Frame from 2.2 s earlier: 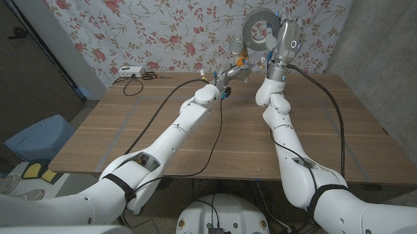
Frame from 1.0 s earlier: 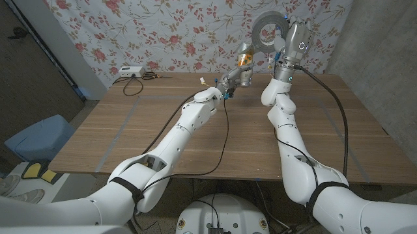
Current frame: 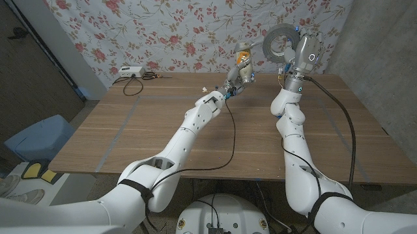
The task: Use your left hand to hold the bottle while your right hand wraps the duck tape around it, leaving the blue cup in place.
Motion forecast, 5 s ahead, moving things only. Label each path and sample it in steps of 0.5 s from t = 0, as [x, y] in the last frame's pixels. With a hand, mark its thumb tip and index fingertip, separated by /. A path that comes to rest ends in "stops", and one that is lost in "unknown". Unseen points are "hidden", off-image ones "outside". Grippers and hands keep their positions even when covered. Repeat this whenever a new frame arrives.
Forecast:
plastic bottle with orange label: [245, 62] [252, 65] [254, 65] [255, 60] [255, 58] [255, 57] [255, 57] [258, 57] [268, 61] [268, 63] [267, 65]
gray duct tape roll: [282, 44] [280, 50] [280, 52] [278, 54] [279, 55] [281, 56] [283, 57] [290, 54] [294, 51] [294, 52] [292, 55]
left robot hand: [250, 57] [255, 59] [255, 57] [255, 51] [254, 48] [253, 46] [251, 44] [253, 45] [248, 51] [243, 53] [239, 54]
right robot hand: [289, 47]/[297, 29] [286, 53]/[292, 35] [285, 55]/[292, 38] [283, 57]/[290, 41] [284, 59]/[290, 45] [286, 60]/[290, 49] [288, 61]/[291, 52] [295, 59]/[299, 49] [300, 57]/[309, 45] stops

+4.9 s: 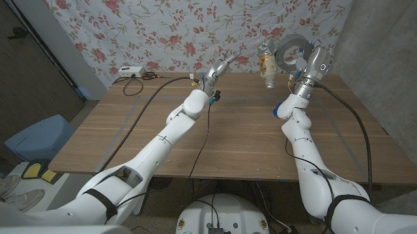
plastic bottle with orange label: [268, 64] [262, 73] [257, 81] [253, 91] [251, 99] [249, 106] [248, 109] [261, 120] [265, 123] stops
gray duct tape roll: [294, 53] [286, 61] [278, 69] [274, 79] [271, 89] [269, 97] [267, 101] [273, 104] stops
left robot hand: [239, 54] [237, 56] [236, 58] [236, 59] [237, 59] [237, 59] [237, 60] [237, 60] [237, 59] [233, 60] [228, 61]
right robot hand: [300, 58]/[310, 45] [293, 63]/[302, 51] [285, 68]/[293, 57] [279, 75]/[288, 65] [274, 84]/[283, 73] [271, 92]/[279, 80] [270, 96]/[277, 84] [271, 97]/[275, 86] [272, 91]/[271, 83] [270, 82]/[269, 76] [266, 73]/[267, 68]

